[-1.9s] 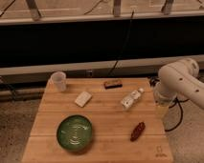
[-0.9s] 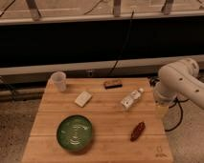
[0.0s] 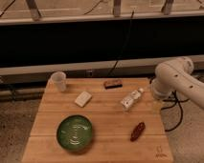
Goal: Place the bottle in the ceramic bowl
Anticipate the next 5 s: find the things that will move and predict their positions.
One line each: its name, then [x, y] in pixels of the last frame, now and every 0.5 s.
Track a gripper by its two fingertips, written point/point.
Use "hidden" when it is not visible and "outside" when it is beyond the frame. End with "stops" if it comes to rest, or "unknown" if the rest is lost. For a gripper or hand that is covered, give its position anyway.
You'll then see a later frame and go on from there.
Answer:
robot's right gripper: [152, 112]/[147, 90] [149, 109]/[144, 88] [145, 107]/[140, 87] [141, 105]/[136, 86] [138, 105]/[133, 86] [135, 106]/[130, 88] [133, 107]/[128, 90] [132, 108]/[127, 91] [132, 109]/[127, 93] [132, 110]/[126, 94] [132, 109]/[128, 98]

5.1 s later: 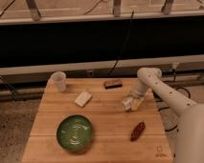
clear plastic bottle with white label: [134, 102] [133, 102] [132, 101] [130, 98] [126, 98] [121, 100] [114, 103] [105, 108] [96, 114] [88, 119] [86, 121]
robot's right gripper: [131, 108]/[128, 99] [130, 104]/[129, 102] [129, 102]/[128, 101] [126, 101]/[126, 99] [122, 101]/[121, 99] [116, 103]/[116, 101] [112, 106]/[111, 104] [104, 110]/[103, 108] [96, 116]/[95, 114] [87, 122]/[86, 121] [85, 124]/[83, 122]

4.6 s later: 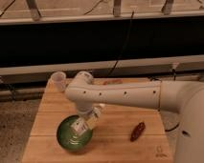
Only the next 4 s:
clear plastic bottle with white label: [87, 121] [85, 122] [84, 123] [83, 123] [83, 124] [82, 124] [80, 125] [78, 125] [74, 130]
robot's right gripper: [86, 123]/[85, 122] [85, 124]/[83, 123] [84, 125]/[82, 123] [85, 126]/[81, 123] [86, 128]/[79, 123] [86, 128]/[77, 122] [90, 131]/[74, 120] [91, 131]/[72, 119] [91, 132]/[72, 119]

